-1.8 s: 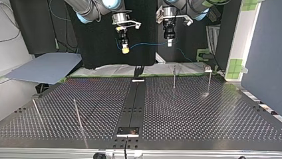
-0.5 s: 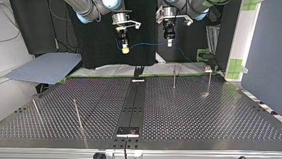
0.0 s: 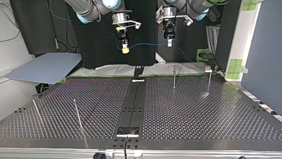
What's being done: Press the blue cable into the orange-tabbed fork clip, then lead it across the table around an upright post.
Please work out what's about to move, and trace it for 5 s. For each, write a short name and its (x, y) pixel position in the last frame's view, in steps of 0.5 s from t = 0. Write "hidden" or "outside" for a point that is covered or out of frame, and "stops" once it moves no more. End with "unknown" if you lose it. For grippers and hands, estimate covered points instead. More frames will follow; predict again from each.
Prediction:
blue cable: (158, 44) (158, 44) (158, 44) (158, 44) (158, 44) (158, 44) (158, 44) (158, 41) (158, 41) (157, 46) (157, 52)
robot's left gripper: (170, 46) (170, 46) (170, 46) (170, 46) (170, 46) (169, 46) (169, 46) (170, 42) (170, 41) (169, 40) (171, 41)
robot's right gripper: (126, 51) (126, 51) (126, 51) (126, 51) (126, 51) (126, 50) (127, 48) (127, 48) (126, 50) (125, 55) (124, 58)

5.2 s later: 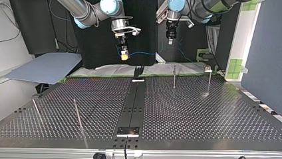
blue cable: (157, 54) (157, 59) (159, 50) (159, 46) (158, 46) (157, 50) (157, 54) (158, 55) (158, 58) (158, 61) (158, 63)
robot's left gripper: (171, 43) (174, 48) (180, 48) (182, 41) (181, 43) (179, 50) (181, 56) (183, 60) (184, 62) (183, 64) (184, 67)
robot's right gripper: (126, 57) (126, 57) (125, 57) (126, 56) (124, 55) (122, 57) (122, 57) (123, 58) (123, 59) (123, 63) (124, 64)

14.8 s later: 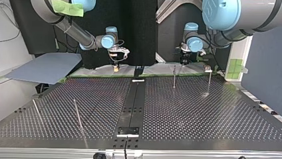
blue cable: (156, 65) (156, 65) (155, 66) (154, 66) (154, 68) (153, 70) (153, 72) (154, 72) stops
robot's left gripper: (184, 67) (183, 69) (184, 72) (183, 75) (185, 75) (184, 75) (183, 74) (183, 72) (183, 70) (184, 73) (186, 70)
robot's right gripper: (117, 69) (117, 69) (115, 69) (112, 71) (110, 74) (108, 79) stops

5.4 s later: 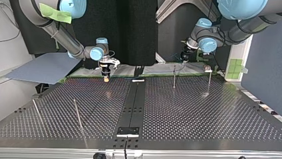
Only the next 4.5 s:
robot's left gripper: (183, 62) (182, 60) (181, 61) (180, 63) (181, 67) (177, 61) (178, 64) stops

